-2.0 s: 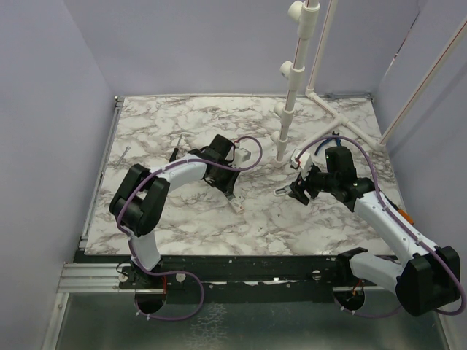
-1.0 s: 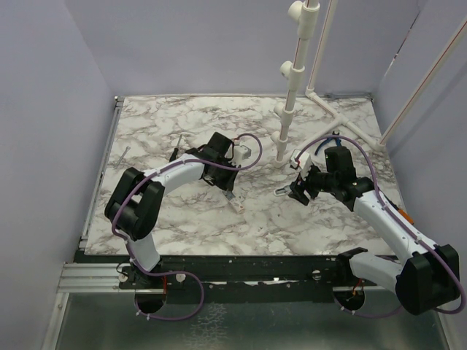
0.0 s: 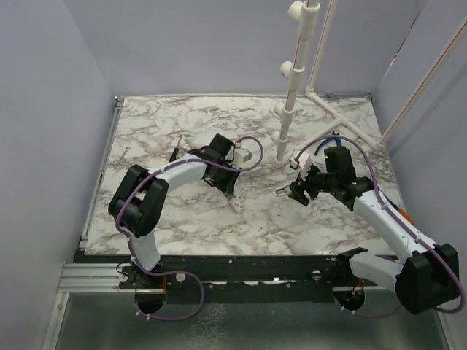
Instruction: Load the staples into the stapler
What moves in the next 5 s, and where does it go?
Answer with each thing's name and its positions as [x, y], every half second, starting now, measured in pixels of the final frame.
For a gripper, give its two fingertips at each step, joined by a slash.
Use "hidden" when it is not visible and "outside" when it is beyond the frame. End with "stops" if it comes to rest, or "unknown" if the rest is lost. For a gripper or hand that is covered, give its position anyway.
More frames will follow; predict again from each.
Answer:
robot's left gripper: [231, 191]/[232, 192] [231, 192]/[232, 192] [232, 192]/[232, 192] [232, 189]/[232, 189] [238, 190]/[238, 190] [267, 165]/[267, 165] [268, 156]/[268, 156] [272, 166]/[272, 166] [272, 175]/[272, 175] [272, 176]/[272, 176] [274, 169]/[274, 169]
robot's right gripper: [289, 195]/[297, 179] [289, 195]/[297, 179] [289, 195]/[297, 179] [289, 195]/[297, 179] [287, 194]/[294, 177] [281, 177]/[287, 158] [282, 171]/[288, 153] [275, 175]/[277, 159] [272, 185]/[272, 170] [272, 184]/[272, 170] [268, 181]/[270, 168]

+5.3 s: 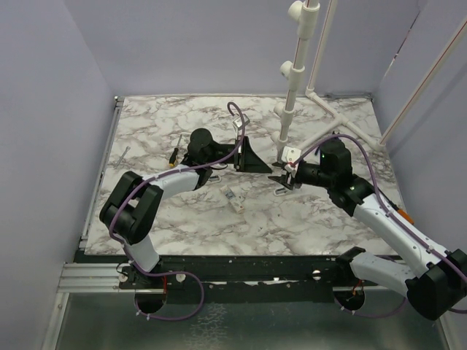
robot's left gripper: [272, 168]/[272, 168] [268, 170]/[268, 170] [260, 200]/[260, 200] [257, 200]/[259, 201] [252, 196]/[256, 198] [227, 159]/[239, 168] [211, 151]/[226, 161] stops
robot's right gripper: [268, 177]/[271, 165] [271, 182]/[273, 171] [282, 188]/[284, 178] [282, 196]/[284, 185] [280, 199]/[283, 187] [263, 196]/[268, 186] [258, 201]/[264, 193] [258, 202]/[263, 195] stops

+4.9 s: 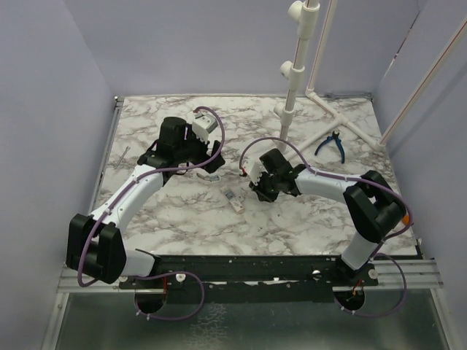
robot's left gripper: [209, 150]/[224, 161] [209, 154]/[225, 166] [235, 165]/[237, 184] [258, 188]/[251, 203] [262, 200]/[256, 208] [263, 202]/[259, 207] [263, 202]/[261, 204] [252, 193]/[247, 204] [238, 188]/[234, 200] stops
robot's right gripper: [260, 198]/[261, 197] [260, 195]/[261, 193] [261, 195]/[260, 194] [262, 201]/[261, 200] [262, 202]/[261, 201] [262, 202]/[261, 201] [262, 202]/[261, 201] [265, 209]/[265, 208] [262, 207]/[262, 204] stops

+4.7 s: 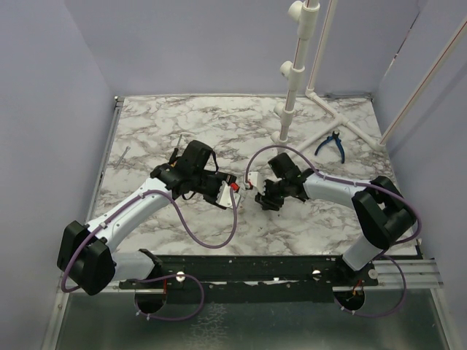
robot's left gripper: [238, 187]/[233, 201] [237, 187]/[233, 200] [237, 187]/[233, 201] [237, 187]/[233, 201] [237, 187]/[233, 201] [237, 188]/[233, 201] [236, 190]/[232, 203] [242, 191]/[237, 205] [233, 196]/[228, 210] [228, 199]/[224, 213] [226, 194]/[223, 210]

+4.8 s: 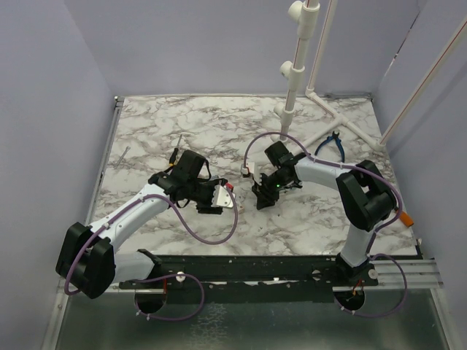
robot's left gripper: [227, 196]/[224, 211] [226, 194]/[223, 210] [223, 193]/[222, 209] [221, 189]/[220, 205] [220, 189]/[220, 205] [233, 200]/[233, 212] [249, 202]/[255, 208] [252, 203]/[259, 207] [253, 202]/[260, 206] [256, 203]/[259, 205] [258, 204]/[261, 206]
robot's right gripper: [257, 208]/[257, 203] [258, 210]/[258, 205] [257, 206]/[257, 200] [256, 209]/[256, 203] [256, 212]/[256, 206] [266, 202]/[267, 196] [302, 185]/[306, 179] [307, 184]/[311, 178] stops

